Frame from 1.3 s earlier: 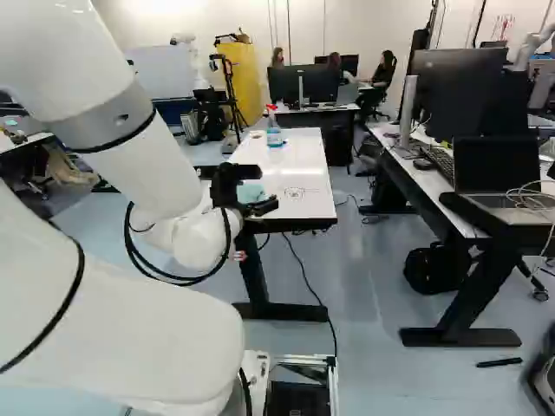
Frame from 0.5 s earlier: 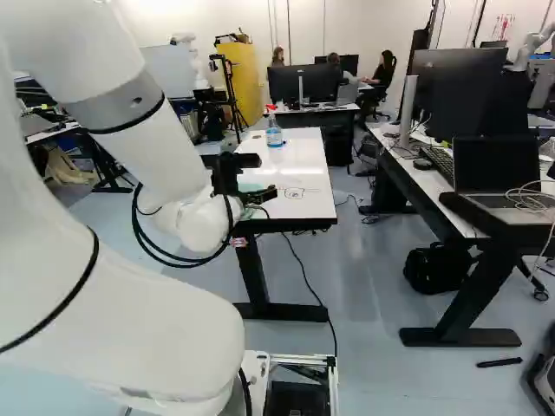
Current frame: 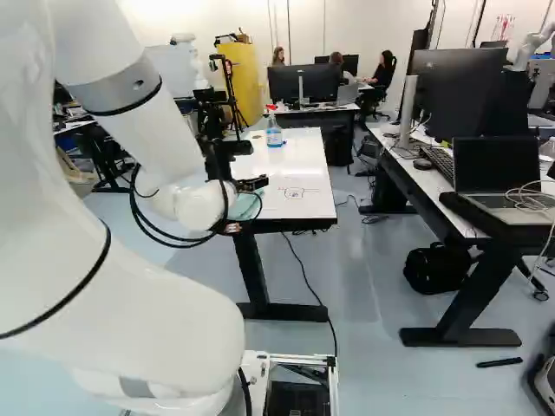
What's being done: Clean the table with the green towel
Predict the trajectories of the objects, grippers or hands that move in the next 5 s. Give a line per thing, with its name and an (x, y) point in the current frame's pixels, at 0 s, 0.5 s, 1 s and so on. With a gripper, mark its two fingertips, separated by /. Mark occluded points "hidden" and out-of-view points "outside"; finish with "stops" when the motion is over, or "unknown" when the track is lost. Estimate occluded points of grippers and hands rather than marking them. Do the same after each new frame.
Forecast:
green towel: (235, 201) (235, 201) (235, 201) (235, 201) (235, 201) (235, 201) (234, 201) (232, 200) (235, 196) (245, 188) (257, 183)
robot's right gripper: (228, 181)/(265, 179) (225, 185)/(260, 185) (222, 187)/(257, 189) (222, 189)/(255, 192) (222, 186)/(254, 188) (223, 189)/(254, 192) (227, 193)/(252, 195) (238, 194)/(242, 195) (240, 187)/(244, 187) (250, 174)/(253, 174) (262, 170)/(265, 171)

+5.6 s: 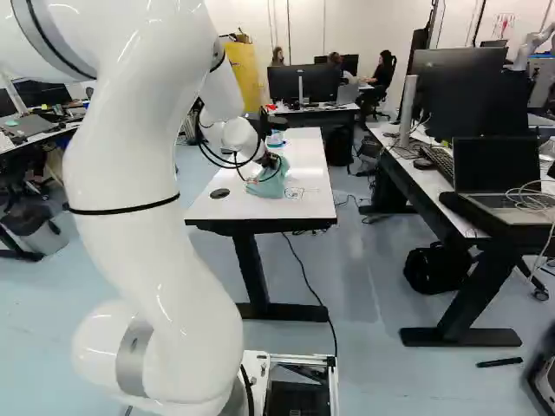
green towel: (269, 180) (269, 182) (269, 184) (269, 185) (272, 186) (282, 184) (293, 182) (298, 184) (303, 187) (304, 191) (303, 197)
robot's right gripper: (274, 168)/(277, 168) (274, 174)/(277, 174) (275, 178)/(278, 178) (273, 182)/(276, 183) (278, 182)/(282, 183) (290, 179)/(293, 179) (301, 178)/(304, 179) (310, 181)/(313, 182) (313, 183)/(316, 184) (313, 185)/(316, 186) (313, 191)/(316, 192)

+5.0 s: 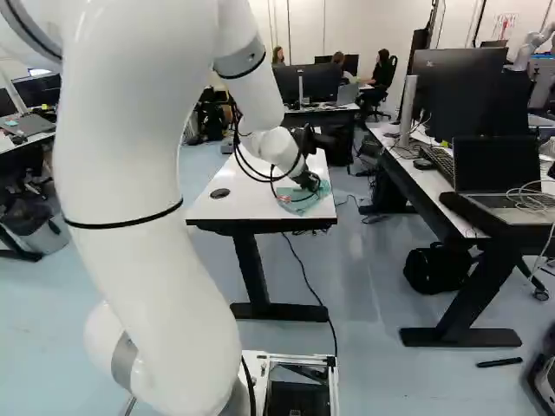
green towel: (303, 197) (295, 200) (285, 199) (282, 193) (283, 188) (291, 185) (301, 185) (304, 192) (296, 196) (289, 200) (282, 202)
robot's right gripper: (313, 191)/(316, 192) (303, 193)/(307, 194) (291, 191)/(294, 192) (286, 186)/(289, 187) (289, 180)/(292, 181) (299, 178)/(302, 179) (309, 180)/(312, 181) (312, 186)/(315, 187) (311, 193)/(314, 194) (299, 194)/(303, 196) (287, 194)/(290, 195)

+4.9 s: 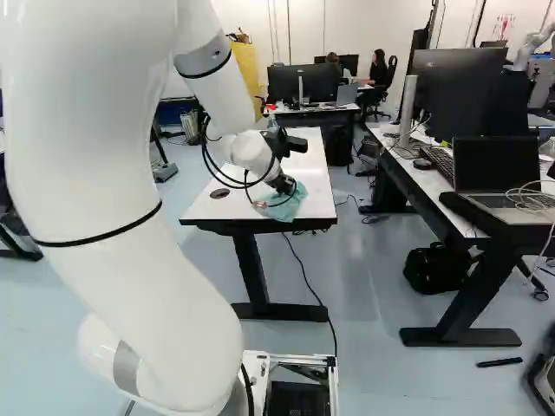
green towel: (283, 203) (280, 199) (277, 195) (274, 192) (273, 196) (272, 200) (271, 198) (270, 194) (270, 190) stops
robot's right gripper: (289, 194)/(292, 195) (280, 190)/(283, 191) (280, 185)/(283, 186) (279, 180)/(282, 180) (277, 184)/(281, 184) (275, 190)/(279, 191) (275, 190)/(279, 191) (273, 181)/(276, 181) (274, 175)/(277, 175) (277, 176)/(280, 176) (278, 183)/(281, 183)

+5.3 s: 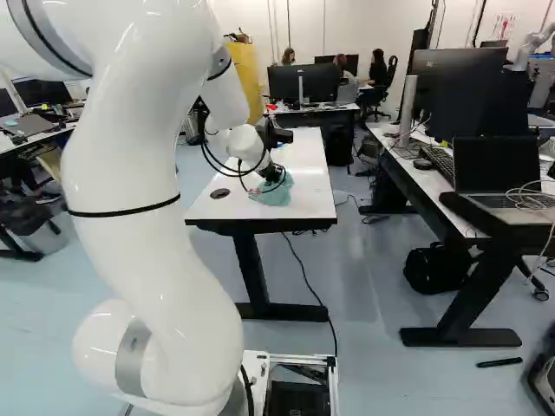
green towel: (272, 190) (273, 191) (278, 191) (288, 191) (299, 191) (305, 194) (300, 199) (292, 199) (284, 198) (275, 197) (279, 192)
robot's right gripper: (277, 183)/(281, 183) (277, 185)/(280, 186) (285, 185)/(288, 186) (297, 184)/(300, 185) (309, 184)/(312, 185) (316, 188)/(319, 189) (309, 194)/(313, 195) (297, 195)/(300, 196) (284, 194)/(287, 195) (280, 189)/(284, 190) (285, 183)/(288, 184)

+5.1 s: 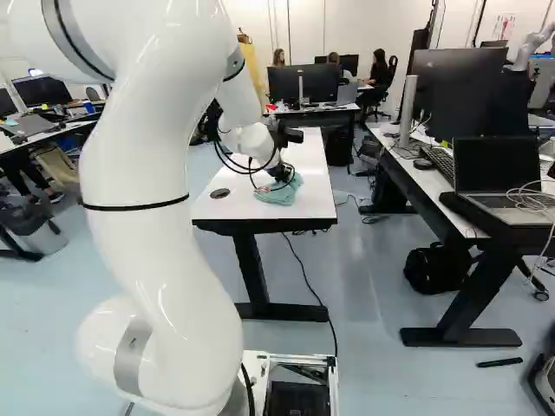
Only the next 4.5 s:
green towel: (280, 191) (290, 188) (298, 189) (307, 190) (311, 196) (309, 203) (302, 209) (291, 209) (284, 203) (276, 198)
robot's right gripper: (286, 182)/(289, 183) (298, 181)/(301, 182) (310, 181)/(313, 182) (318, 185)/(322, 186) (322, 191)/(325, 192) (321, 198)/(324, 200) (311, 202)/(315, 204) (298, 200)/(301, 201) (288, 188)/(291, 189) (279, 186)/(282, 187)

